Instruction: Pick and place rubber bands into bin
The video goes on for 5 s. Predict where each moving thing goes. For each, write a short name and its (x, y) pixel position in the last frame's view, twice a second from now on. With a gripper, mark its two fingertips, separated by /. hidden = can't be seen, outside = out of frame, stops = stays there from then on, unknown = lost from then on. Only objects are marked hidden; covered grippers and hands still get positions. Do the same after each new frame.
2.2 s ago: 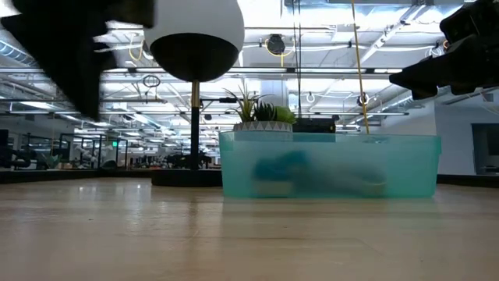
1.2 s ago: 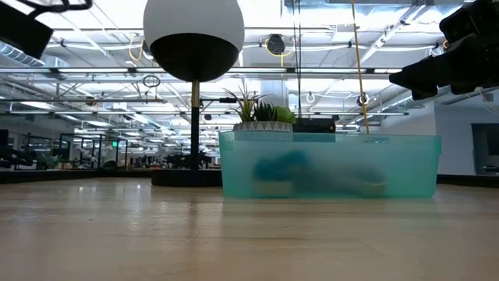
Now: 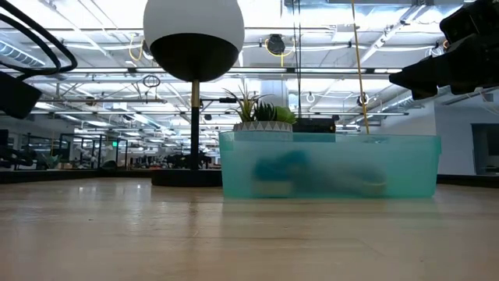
black rubber band: hidden hidden hidden (108, 20) hidden hidden hidden (348, 130) (343, 144) (342, 145) (340, 149)
robot's left gripper: outside outside outside outside outside outside (358, 40)/(359, 40) (346, 105)/(347, 105) (317, 138)/(317, 138) (315, 139)/(318, 139) (321, 134)/(324, 134)

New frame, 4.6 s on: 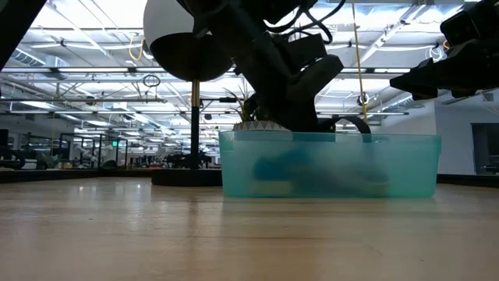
black rubber band: (342, 145) (339, 150) (336, 155) (331, 160) (325, 165) stops
robot's left gripper: (317, 137)/(320, 137) (321, 134)/(325, 134) (316, 135)/(330, 134) (290, 144)/(301, 144) (256, 69)/(261, 60) (208, 4)/outside (145, 34)/(137, 17) (121, 66)/(111, 50) (116, 77)/(104, 61) stops
robot's right gripper: (406, 88)/(395, 90) (406, 88)/(395, 90) (406, 88)/(395, 90) (406, 88)/(395, 91) (404, 73)/(393, 78) (395, 83)/(388, 87) (397, 77)/(390, 82) (397, 78)/(390, 83) (397, 78)/(390, 83) (398, 73)/(392, 79) (400, 71)/(393, 77)

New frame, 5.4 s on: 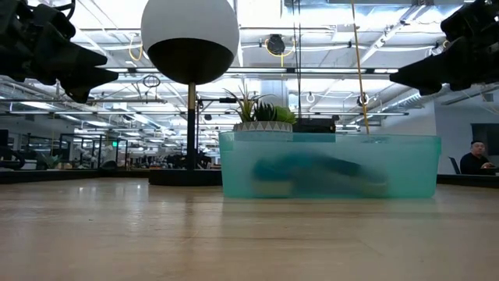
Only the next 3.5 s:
robot's right gripper: (401, 80)/(394, 83) (397, 53)/(390, 59) stops

